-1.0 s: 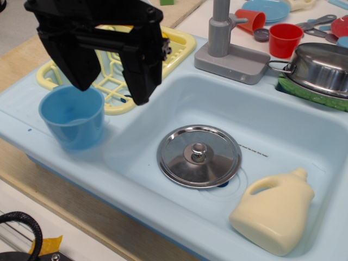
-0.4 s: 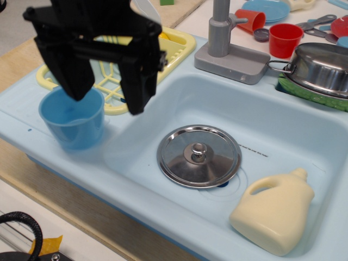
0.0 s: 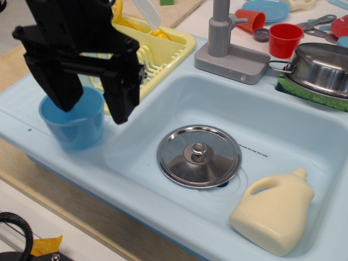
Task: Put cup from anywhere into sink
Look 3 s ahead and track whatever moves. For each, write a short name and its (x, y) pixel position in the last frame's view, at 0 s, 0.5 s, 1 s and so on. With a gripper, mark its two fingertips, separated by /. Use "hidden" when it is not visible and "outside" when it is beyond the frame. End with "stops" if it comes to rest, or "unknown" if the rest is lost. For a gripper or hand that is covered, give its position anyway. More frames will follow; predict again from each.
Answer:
blue plastic cup: (73, 117) (70, 121) (67, 124) (76, 126) (112, 125) (167, 126) (182, 139)
black gripper: (66, 110)/(121, 123) (73, 121)/(110, 130) (80, 133)/(99, 137) (92, 136)/(104, 139) (128, 134)/(138, 137) (180, 129)/(192, 132) (186, 123)/(202, 125)

